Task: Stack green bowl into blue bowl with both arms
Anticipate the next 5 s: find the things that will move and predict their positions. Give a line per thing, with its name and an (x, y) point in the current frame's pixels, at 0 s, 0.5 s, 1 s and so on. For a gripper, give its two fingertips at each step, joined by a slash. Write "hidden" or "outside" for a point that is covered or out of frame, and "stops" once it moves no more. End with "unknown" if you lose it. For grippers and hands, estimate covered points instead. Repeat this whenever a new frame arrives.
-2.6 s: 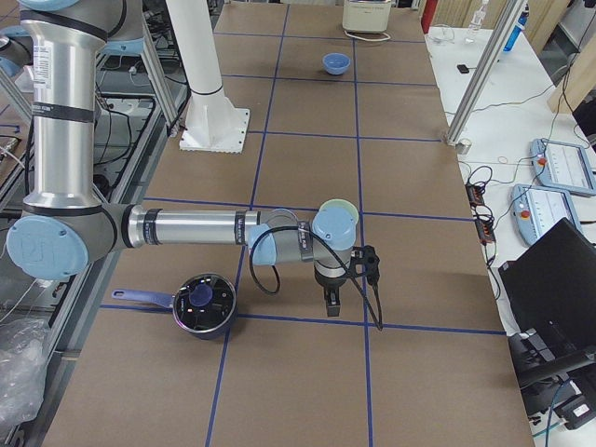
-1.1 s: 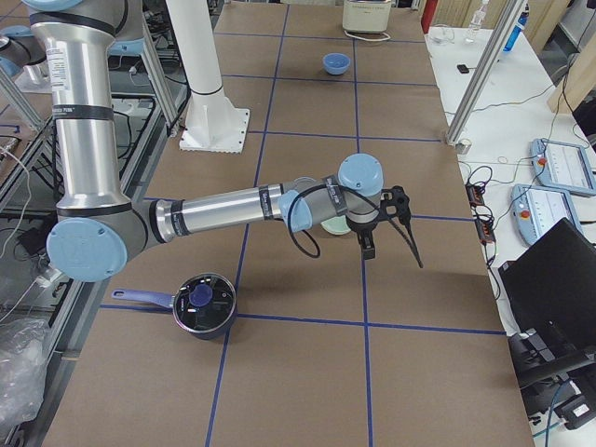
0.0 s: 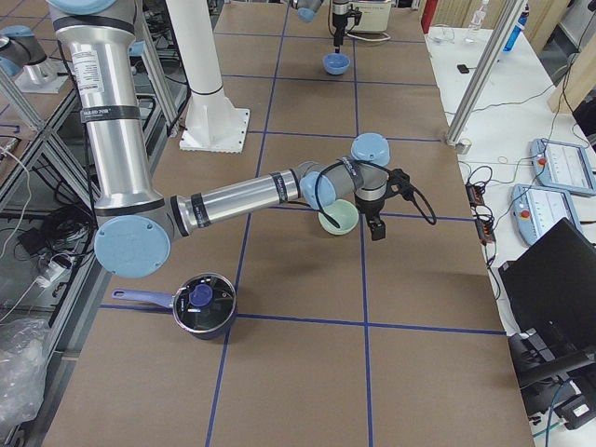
blue bowl: (336, 63) (337, 64) (340, 64) (344, 68) (343, 92) (333, 104) (327, 113) (326, 112) (326, 112) (324, 119) (323, 124)
robot's left gripper: (341, 45)/(337, 53) (341, 53)/(340, 57) (341, 55)/(341, 55) (348, 57)/(348, 57) (344, 81)/(344, 81) (333, 97)/(333, 98) (328, 102)/(328, 102) (328, 102)/(328, 102) (327, 101)/(327, 101) (326, 107)/(325, 107) (323, 112)/(322, 112)

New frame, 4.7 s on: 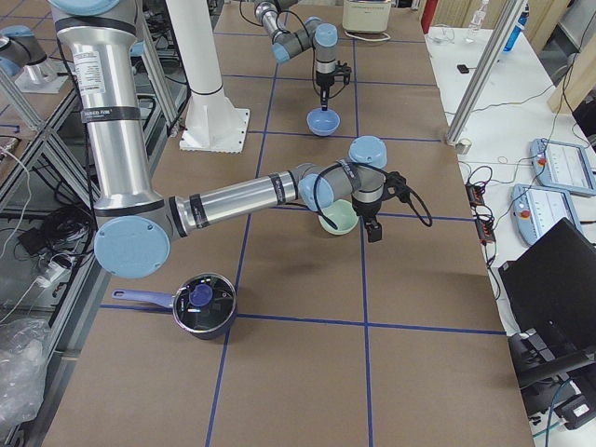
robot's left gripper: (325, 109)/(325, 110) (322, 113)/(322, 113) (324, 117)/(324, 118) (330, 108)/(329, 114) (352, 69)/(348, 80) (368, 27)/(362, 38) outside/(350, 7) outside stops
robot's right gripper: (360, 216)/(371, 240) (360, 216)/(372, 240) (361, 215)/(372, 239) (361, 216)/(372, 240) (359, 218)/(370, 242) (356, 221)/(367, 245) (353, 224)/(363, 249) (347, 235)/(357, 260) (341, 226)/(350, 248) (336, 227)/(342, 244) (338, 231)/(338, 232)

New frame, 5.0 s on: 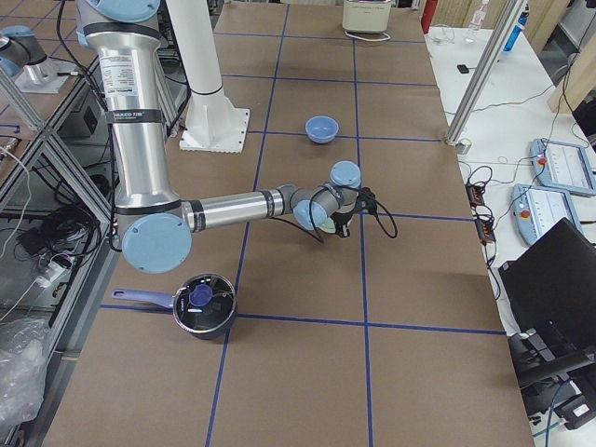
green bowl: (335, 216) (339, 208) (340, 173) (339, 134) (334, 118) (326, 118) (324, 122) (323, 126) stops
robot's right gripper: (338, 231)/(338, 232) (343, 223)/(343, 225) (352, 184)/(352, 185) (340, 141)/(339, 142) (326, 127)/(325, 128) (321, 130)/(321, 131) (320, 132)/(320, 135) (324, 127)/(322, 136) (340, 125)/(338, 143) (365, 153)/(369, 173) (377, 198)/(384, 221)

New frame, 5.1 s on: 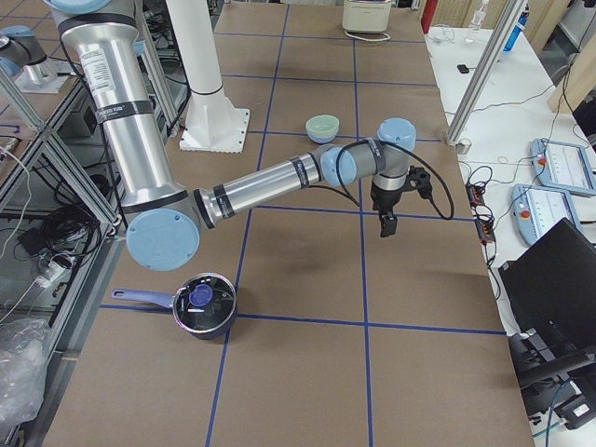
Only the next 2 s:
robot's right gripper: (376, 210)/(383, 235) (349, 269)/(355, 300) (332, 287)/(335, 320) stops

